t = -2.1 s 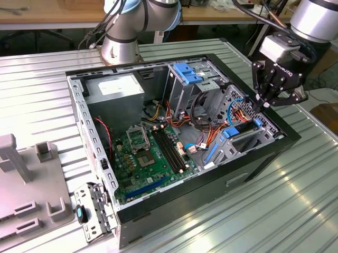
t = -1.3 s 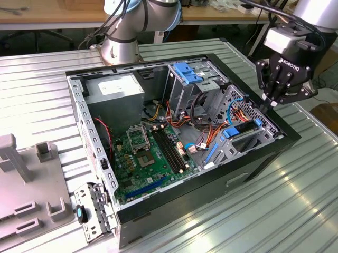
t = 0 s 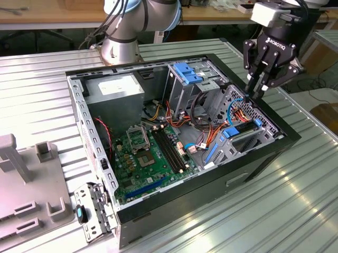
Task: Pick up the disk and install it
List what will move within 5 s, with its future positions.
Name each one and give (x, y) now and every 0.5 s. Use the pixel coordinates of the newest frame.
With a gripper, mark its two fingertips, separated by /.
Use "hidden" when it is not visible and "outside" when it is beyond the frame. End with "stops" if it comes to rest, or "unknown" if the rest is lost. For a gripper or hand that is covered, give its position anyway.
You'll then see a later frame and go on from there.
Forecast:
gripper: (253, 92)/(258, 95) (249, 90)/(257, 96) (249, 91)/(255, 96) (247, 91)/(254, 96) (244, 90)/(251, 96) (245, 92)/(251, 97) (245, 93)/(251, 98) (244, 93)/(251, 99) (248, 96)/(248, 97) (248, 97)/(248, 97) (247, 96)/(251, 99)

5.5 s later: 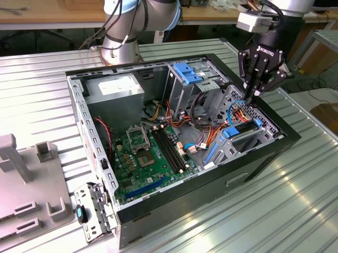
gripper: (249, 99)/(253, 102) (250, 102)/(255, 105) (252, 104)/(254, 106) (252, 106)/(254, 108) (251, 107)/(253, 109) (250, 108)/(252, 110) (250, 109)/(252, 110) (250, 109)/(252, 110) (250, 111)/(252, 112) (248, 111)/(250, 112) (247, 111)/(248, 113)

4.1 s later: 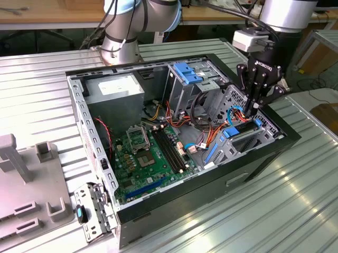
gripper: (250, 111)/(252, 113) (247, 110)/(249, 111) (247, 112)/(249, 113) (248, 113)/(250, 115) (249, 115)/(251, 117) (249, 115)/(251, 117) (249, 115)/(251, 117) (250, 116)/(252, 118) stops

